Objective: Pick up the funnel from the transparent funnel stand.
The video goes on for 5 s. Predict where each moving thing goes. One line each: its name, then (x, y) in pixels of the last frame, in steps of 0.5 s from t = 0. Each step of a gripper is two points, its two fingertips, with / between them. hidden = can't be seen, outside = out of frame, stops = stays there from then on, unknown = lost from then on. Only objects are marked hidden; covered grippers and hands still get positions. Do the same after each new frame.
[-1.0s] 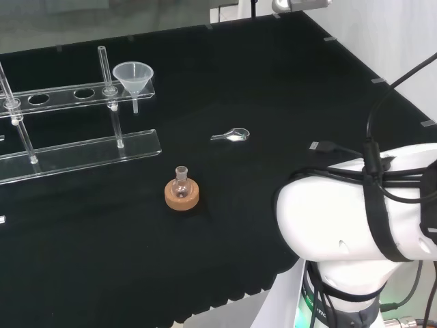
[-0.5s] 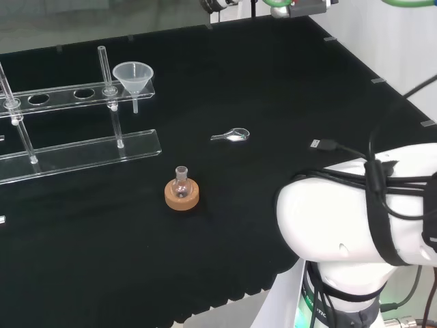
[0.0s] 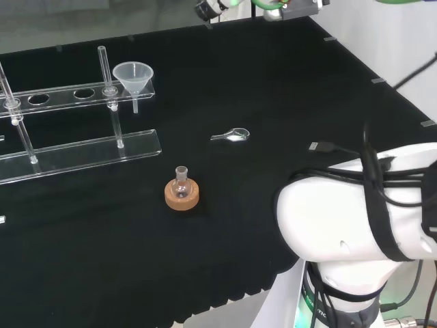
robot gripper: (199, 16)/(206, 9) (176, 25)/(186, 16) (161, 28)/(170, 20) (147, 35)/(156, 26) (134, 46)/(143, 35) (122, 55)/(132, 43) (112, 64)/(122, 50) (115, 77)/(124, 61) (113, 84)/(124, 67) (109, 93)/(120, 74) (111, 97)/(123, 77)

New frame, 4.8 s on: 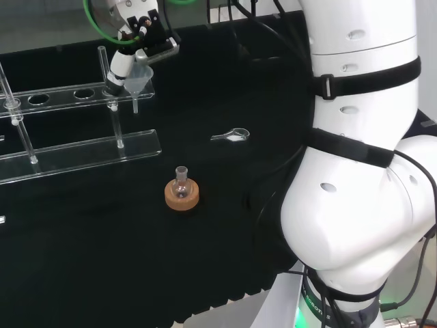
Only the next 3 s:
translucent plastic funnel: (133, 80) (133, 80) (133, 80) (133, 80) (133, 78) (130, 63) (128, 47)
robot gripper: (110, 96)/(122, 76) (113, 99)/(124, 79) (119, 99)/(127, 81) (125, 99)/(130, 83) (124, 96)/(129, 81) (121, 82)/(126, 70) (119, 68)/(126, 56)

